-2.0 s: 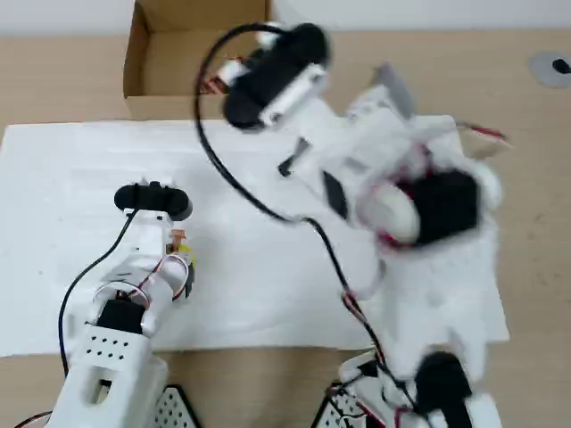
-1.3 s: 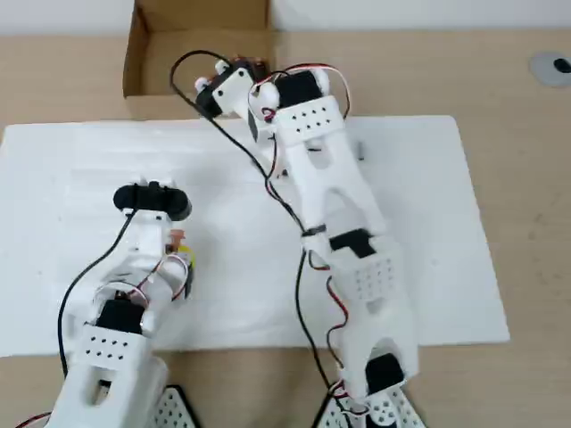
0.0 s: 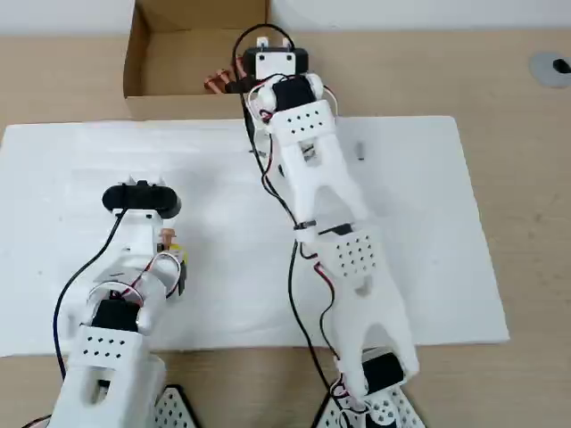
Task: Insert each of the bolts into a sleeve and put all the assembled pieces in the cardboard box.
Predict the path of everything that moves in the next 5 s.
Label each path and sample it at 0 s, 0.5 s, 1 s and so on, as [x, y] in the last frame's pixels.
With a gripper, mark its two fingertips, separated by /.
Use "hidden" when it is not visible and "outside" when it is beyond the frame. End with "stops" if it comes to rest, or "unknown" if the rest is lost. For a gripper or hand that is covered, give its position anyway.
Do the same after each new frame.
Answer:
copper bolt: [165, 259] [165, 259] [165, 259] [165, 259] [165, 259] [165, 259] [165, 259] [165, 259] [162, 230] [142, 221] [129, 222]
black sleeve: [292, 164] [292, 164] [292, 164] [292, 164] [292, 164] [291, 164] [281, 161] [278, 138] [267, 158] [264, 195] [269, 214]
left gripper: [161, 247]/[173, 245] [161, 247]/[173, 245] [161, 247]/[173, 245] [161, 247]/[173, 245] [161, 247]/[173, 245] [161, 247]/[173, 245] [161, 247]/[173, 245] [161, 246]/[173, 244] [155, 217]/[168, 215] [134, 209]/[147, 206] [120, 210]/[133, 207]
right gripper: [272, 156]/[314, 153] [274, 152]/[313, 159] [280, 138]/[326, 151] [293, 140]/[336, 156] [286, 149]/[324, 166] [282, 154]/[312, 173] [277, 153]/[291, 168] [274, 130]/[289, 143] [261, 158]/[276, 154] [257, 198]/[274, 187] [258, 213]/[283, 195]

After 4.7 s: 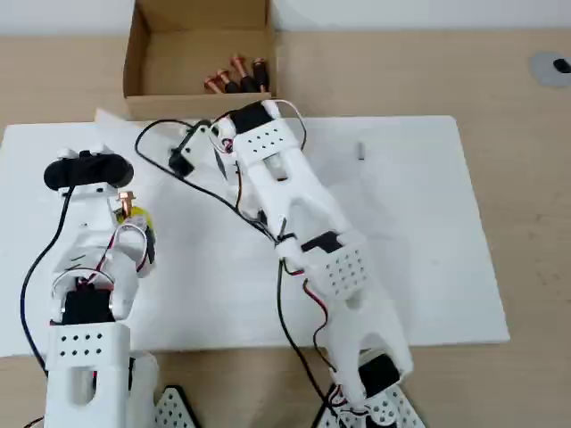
copper bolt: [130, 223] [128, 221] [128, 223] [130, 228] [131, 233] [131, 233] [131, 234] [132, 236] stops
black sleeve: [266, 215] [271, 212] hidden hidden [271, 212] [276, 204] [271, 209] [271, 210] [271, 209] [276, 204] [271, 193]
left gripper: [121, 210]/[135, 208] [118, 208]/[131, 205] [118, 209]/[131, 206] [120, 214]/[133, 211] [121, 218]/[135, 216] [121, 218]/[135, 216] [121, 220]/[135, 218] [123, 223]/[136, 220] stops
right gripper: [258, 218]/[276, 207] [255, 199]/[285, 178] [262, 207]/[294, 183] [267, 218]/[296, 194] [263, 212]/[294, 187] [260, 183]/[294, 158] [252, 177]/[287, 152] [256, 196]/[290, 173] [261, 211]/[291, 191] [267, 207]/[287, 194] [263, 198]/[280, 187]

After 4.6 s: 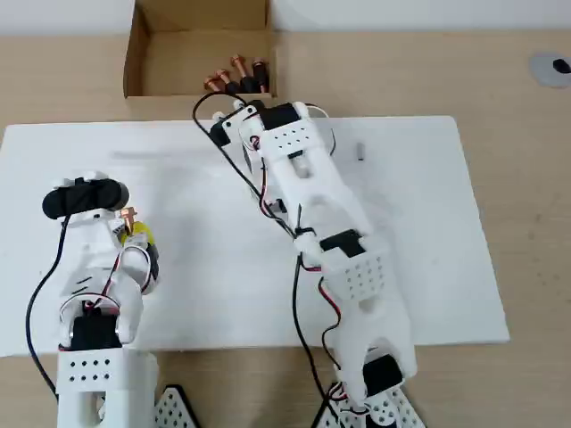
copper bolt: [133, 238] [133, 238] [133, 217] [133, 196] [112, 189] [132, 182] [159, 177] [174, 177] [189, 178] [209, 176] [212, 170]
black sleeve: [277, 202] [269, 191] hidden hidden hidden [208, 229] [206, 222] [208, 222] [211, 223] [211, 222] [218, 214]
left gripper: [124, 225]/[137, 222] [124, 225]/[137, 222] [120, 201]/[135, 198] [116, 177]/[133, 173] [91, 172]/[110, 166] [111, 163]/[128, 157] [144, 160]/[159, 155] [161, 166]/[176, 162] [179, 172]/[193, 169] [194, 198]/[206, 198] [193, 211]/[202, 211]
right gripper: [269, 207]/[286, 194] [261, 195]/[278, 185] [269, 201]/[287, 189] [276, 207]/[295, 193] [247, 229]/[267, 215] [200, 242]/[221, 230] [195, 234]/[217, 223] [198, 235]/[219, 224] [201, 236]/[222, 224] [203, 235]/[224, 223] [208, 226]/[230, 215]

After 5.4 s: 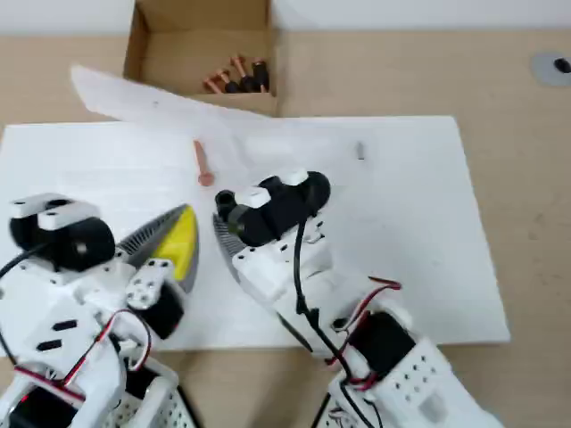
copper bolt: [203, 164] [203, 164] [203, 164] [203, 164] [203, 164] [201, 180] [194, 218] [187, 257] [186, 262] [189, 245] [190, 238]
black sleeve: [227, 205] [236, 202] [254, 191] [258, 189] [257, 191] [261, 192] [272, 187] [283, 182] [286, 182] [285, 185] [285, 186]
left gripper: [184, 206]/[190, 206] [143, 194]/[159, 188] [155, 184]/[184, 173] [178, 175]/[205, 161] [193, 174]/[214, 164] [188, 188]/[204, 184] [178, 220]/[188, 225] [168, 253]/[172, 266] [153, 254]/[174, 260] [135, 234]/[188, 221] [138, 241]/[189, 193]
right gripper: [215, 216]/[238, 206] [224, 213]/[247, 203] [242, 202]/[265, 193] [245, 199]/[269, 191] [245, 201]/[269, 193] [249, 201]/[273, 193] [260, 195]/[283, 189] [270, 190]/[294, 185] [273, 189]/[297, 185] [272, 193]/[297, 188] [272, 194]/[296, 189]

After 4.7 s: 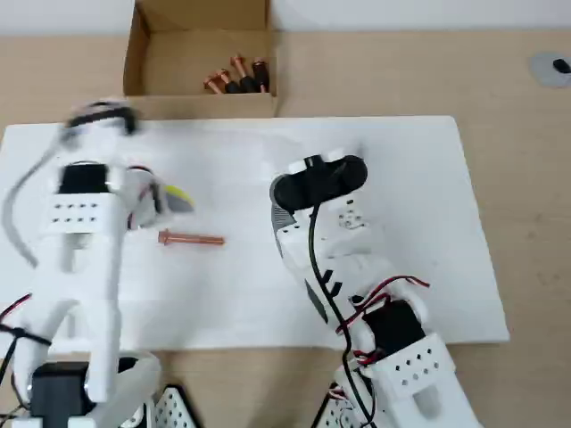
copper bolt: [190, 238] [190, 238] [190, 238] [190, 237] [185, 215] [197, 190] [204, 172] [194, 181] [188, 188] [196, 182] [188, 185]
black sleeve: [285, 186] [285, 186] [285, 186] [285, 186] [285, 186] [245, 205] [214, 219] [215, 219] [216, 218] [215, 220] [218, 217]
left gripper: [128, 226]/[194, 206] [145, 248]/[195, 194] [156, 249]/[191, 200] [160, 246]/[169, 231] [158, 211]/[169, 199] [171, 175]/[187, 161] [179, 145]/[201, 132] [167, 142]/[196, 143] [160, 143]/[194, 152] [171, 139]/[205, 147] [162, 146]/[194, 155]
right gripper: [272, 194]/[296, 189] [272, 194]/[296, 189] [272, 194]/[296, 189] [272, 194]/[296, 189] [272, 194]/[296, 189] [232, 215]/[257, 206] [201, 231]/[225, 219] [201, 231]/[225, 219] stops

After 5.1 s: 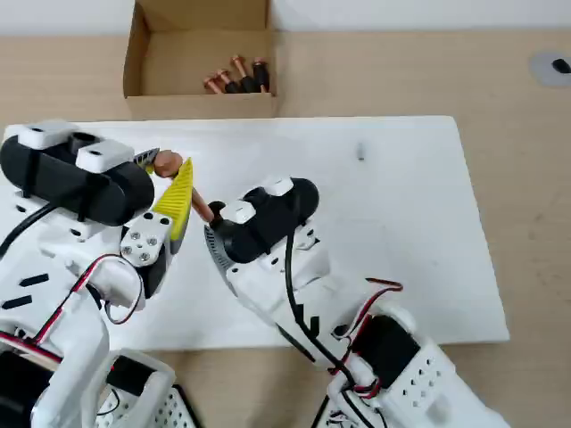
copper bolt: [185, 186] [194, 172] [193, 180] [191, 188] [206, 191] [215, 207] [227, 210] [254, 186] hidden hidden [217, 96]
black sleeve: [219, 216] [219, 216] [218, 216] [218, 217] [220, 217] [220, 221] [229, 214] [254, 188] hidden hidden hidden
left gripper: [159, 149]/[190, 158] [167, 135]/[199, 143] [166, 145]/[198, 154] [165, 156]/[196, 166] [183, 161]/[215, 170] [192, 178]/[223, 187] [170, 200]/[230, 214] [133, 203]/[215, 208] [98, 206]/[171, 209] [106, 217]/[177, 219] [113, 229]/[180, 237]
right gripper: [205, 227]/[229, 216] [205, 226]/[229, 215] [205, 227]/[229, 215] [204, 227]/[228, 216] [207, 228]/[231, 216] [209, 231]/[232, 219] [218, 224]/[241, 213] [239, 169]/[262, 162] [224, 69]/[244, 63] [211, 86]/[231, 78] [211, 91]/[241, 78]

